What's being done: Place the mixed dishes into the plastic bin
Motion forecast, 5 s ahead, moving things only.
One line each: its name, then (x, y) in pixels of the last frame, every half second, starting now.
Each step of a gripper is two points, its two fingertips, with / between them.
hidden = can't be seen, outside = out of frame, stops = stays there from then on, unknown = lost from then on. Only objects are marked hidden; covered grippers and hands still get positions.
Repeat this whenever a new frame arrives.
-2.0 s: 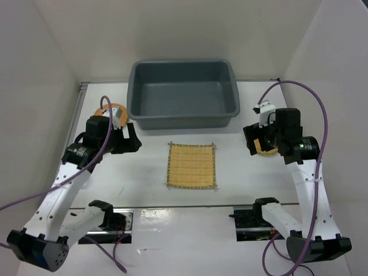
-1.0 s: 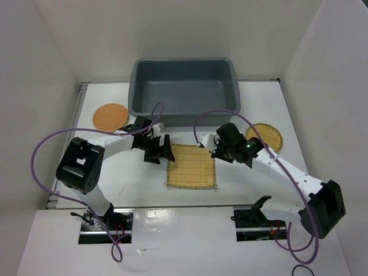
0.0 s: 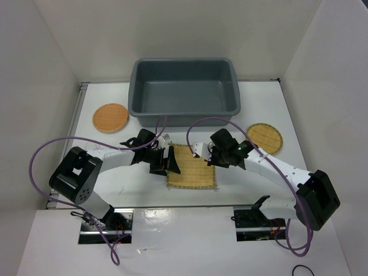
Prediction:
square bamboo tray: (191, 166) (192, 166) (192, 166) (194, 166) (197, 162) (198, 141) (198, 95) (198, 88) (199, 92) (199, 98) (197, 99)
robot's left gripper: (167, 175)/(180, 172) (161, 169)/(175, 167) (160, 172)/(175, 168) (173, 167)/(184, 164) (179, 171)/(182, 169) (182, 147)/(182, 147) (179, 89)/(179, 89) (186, 89)/(186, 89) (187, 97)/(187, 96) (184, 105)/(189, 94) (162, 96)/(171, 84)
robot's right gripper: (218, 161)/(218, 161) (212, 171)/(212, 171) (210, 172)/(210, 172) (209, 172)/(209, 172) (212, 172)/(212, 172) (227, 130)/(248, 117) (247, 134)/(269, 129) (253, 136)/(276, 133) (252, 137)/(275, 133) (252, 137)/(275, 133) (267, 128)/(291, 125)

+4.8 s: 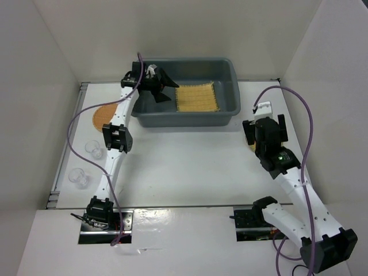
round yellow bamboo plate: (264, 139) (264, 139) (264, 139) (260, 140) (255, 141) (253, 132) (245, 102) (237, 72) (202, 78) (199, 83) (196, 89)
robot's left gripper: (171, 99)/(179, 87) (159, 94)/(175, 86) (162, 88)/(181, 84) (169, 101)/(188, 99) (169, 103)/(188, 101) (168, 101)/(188, 100) (152, 104)/(174, 102) (119, 125)/(139, 116) (116, 130)/(135, 120) stops
robot's right gripper: (257, 132)/(280, 128) (270, 143)/(291, 140) (271, 152)/(287, 154) (268, 142)/(278, 148) (261, 149)/(261, 149) (279, 142)/(279, 142) (288, 103)/(289, 103) (257, 76)/(257, 76) (216, 82)/(216, 82) (207, 93)/(207, 93) (208, 93)/(209, 93)

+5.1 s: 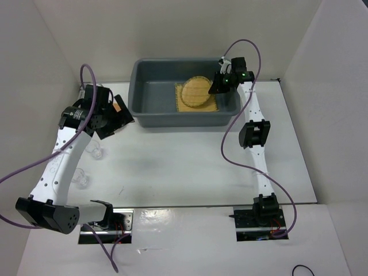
round orange woven plate: (110, 117) (110, 117) (110, 117) (110, 117) (111, 117) (115, 116) (118, 101) (99, 64) (181, 52) (199, 87) (196, 86)
robot's left gripper: (114, 132)/(133, 120) (108, 126)/(127, 115) (88, 114)/(97, 98) (82, 107)/(92, 94) (90, 122)/(99, 110) (101, 119)/(107, 108) (111, 112)/(111, 112) (88, 75)/(88, 75) (164, 53)/(164, 53) (187, 88)/(187, 88) (183, 88)/(183, 88)
robot's right gripper: (209, 93)/(211, 93) (211, 91)/(218, 91) (228, 50)/(248, 45) (231, 58)/(253, 52) (233, 63)/(254, 57) (233, 63)/(255, 57) (234, 63)/(256, 57) (233, 63)/(255, 57) (234, 61)/(256, 54) (234, 63)/(256, 57) (234, 64)/(256, 58)

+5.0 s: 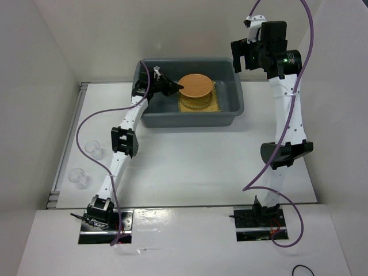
round orange woven plate: (195, 86) (195, 91) stops
clear plastic cup: (94, 150) (94, 150) (94, 150) hidden (94, 150) (94, 150) (94, 150) (111, 127) (138, 82) (160, 88) (166, 106)
robot's left gripper: (183, 88)/(183, 88) (182, 92)/(184, 88) (174, 90)/(181, 78) (95, 60)/(112, 47) (83, 139)/(97, 124) (92, 143)/(105, 128) (97, 150)/(109, 136) (100, 135)/(100, 135) (125, 62)/(125, 62) (166, 101)/(166, 101) (169, 111)/(173, 110)
robot's right gripper: (234, 64)/(256, 58) (234, 64)/(256, 58) (233, 65)/(255, 58) (232, 62)/(253, 55) (233, 67)/(255, 60) (232, 71)/(254, 64) (232, 73)/(254, 65) (232, 74)/(254, 66) (232, 73)/(254, 66) (233, 73)/(254, 65) (232, 76)/(253, 68)

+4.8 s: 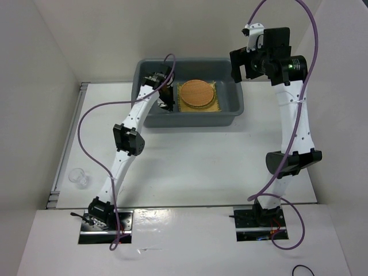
clear plastic cup: (79, 178) (79, 178) hidden hidden (79, 178) (79, 176) (80, 171) (81, 169) (75, 157) (79, 111) (115, 83)
robot's left gripper: (170, 110)/(171, 110) (163, 108)/(172, 107) (103, 69)/(123, 58) (71, 162)/(81, 146) (74, 182)/(79, 164) (80, 178)/(85, 166) (78, 177)/(85, 163) (76, 176)/(84, 162) (73, 172)/(81, 160) (67, 112)/(74, 98) (124, 68)/(136, 60)
robot's right gripper: (232, 75)/(253, 67) (232, 76)/(253, 68) (230, 76)/(250, 68) (228, 76)/(248, 68) (226, 77)/(245, 69) (224, 78)/(243, 69) stops

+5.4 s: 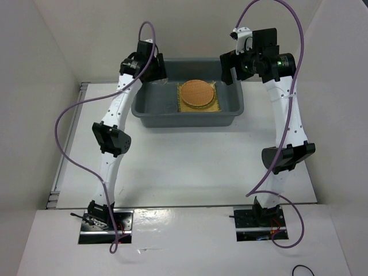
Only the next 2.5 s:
clear plastic cup: (159, 79) (158, 94) (153, 98) stops
robot's left gripper: (151, 79)/(164, 76) (148, 99)/(160, 97) (145, 99)/(157, 97) (142, 92)/(158, 89) (144, 83)/(162, 79) (86, 118)/(108, 109)
robot's right gripper: (222, 79)/(241, 70) (222, 81)/(240, 73) (222, 82)/(241, 74) (223, 79)/(243, 71) (225, 78)/(245, 71) (237, 84)/(260, 76)

